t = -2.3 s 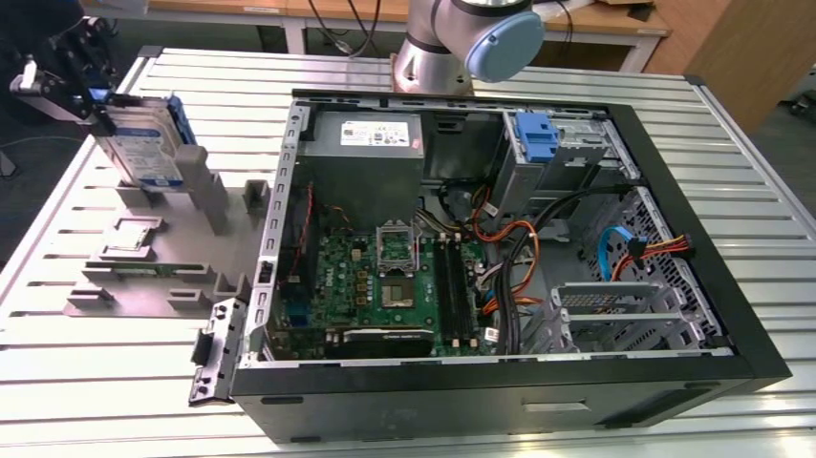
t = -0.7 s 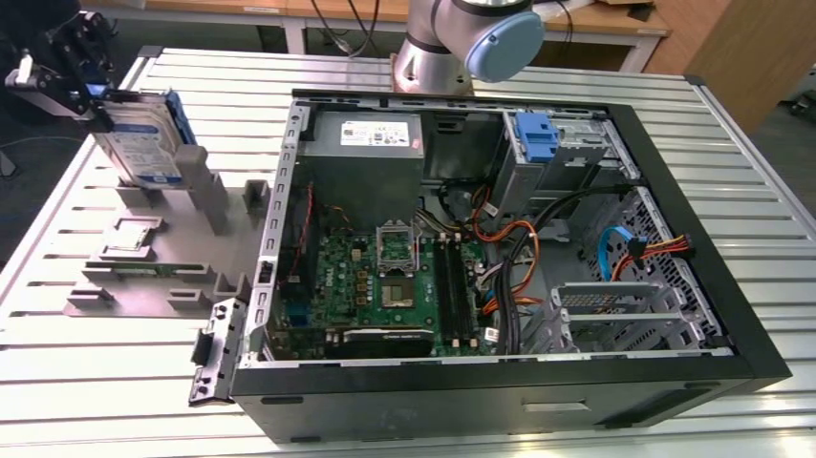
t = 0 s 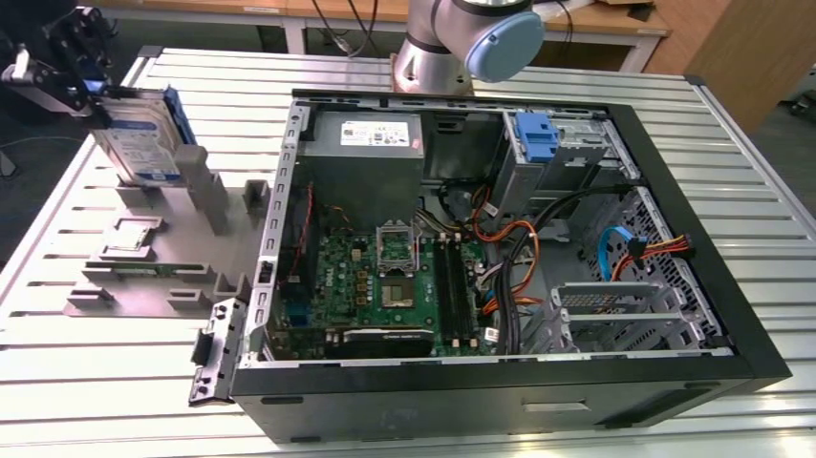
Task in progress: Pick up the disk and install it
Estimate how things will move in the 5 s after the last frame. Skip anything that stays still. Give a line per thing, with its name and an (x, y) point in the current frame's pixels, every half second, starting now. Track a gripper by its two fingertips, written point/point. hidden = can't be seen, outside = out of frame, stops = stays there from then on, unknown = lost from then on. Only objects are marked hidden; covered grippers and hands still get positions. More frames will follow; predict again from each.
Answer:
hard disk in blue caddy: (147, 137) (146, 136) (145, 134) (144, 132) (143, 130) (142, 129) (141, 127) (141, 125) stops
gripper: (111, 111)/(101, 127) (109, 109)/(99, 125) (108, 107)/(98, 123) (107, 105)/(97, 121) (106, 103)/(95, 119) (104, 101)/(94, 117) (103, 99)/(93, 115) (102, 97)/(92, 113) stops

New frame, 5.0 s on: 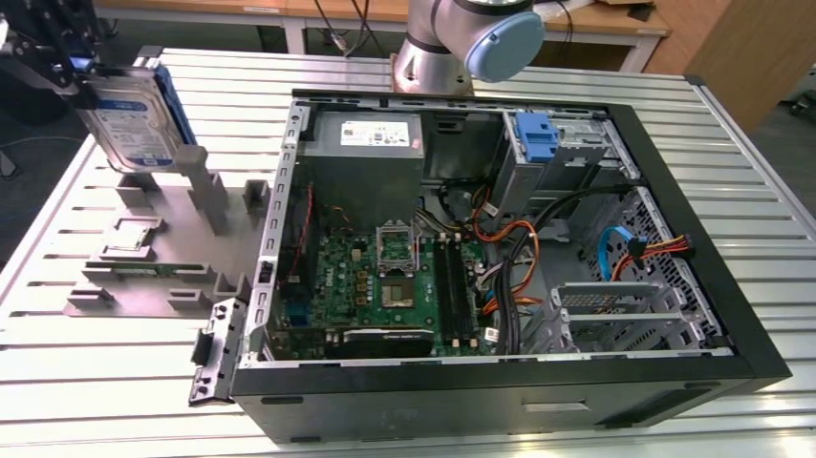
hard disk in blue caddy: (139, 121) (138, 119) (136, 117) (135, 114) (134, 112) (133, 109) (133, 107) (131, 104) (130, 102) (129, 99) (127, 96)
gripper: (99, 92)/(88, 107) (98, 89)/(87, 105) (96, 87)/(85, 103) (95, 85)/(84, 100) (93, 82)/(82, 98) (92, 79)/(80, 95) (90, 76)/(78, 92) (88, 73)/(76, 89) (86, 70)/(74, 86) (85, 68)/(73, 83) (83, 64)/(71, 80)

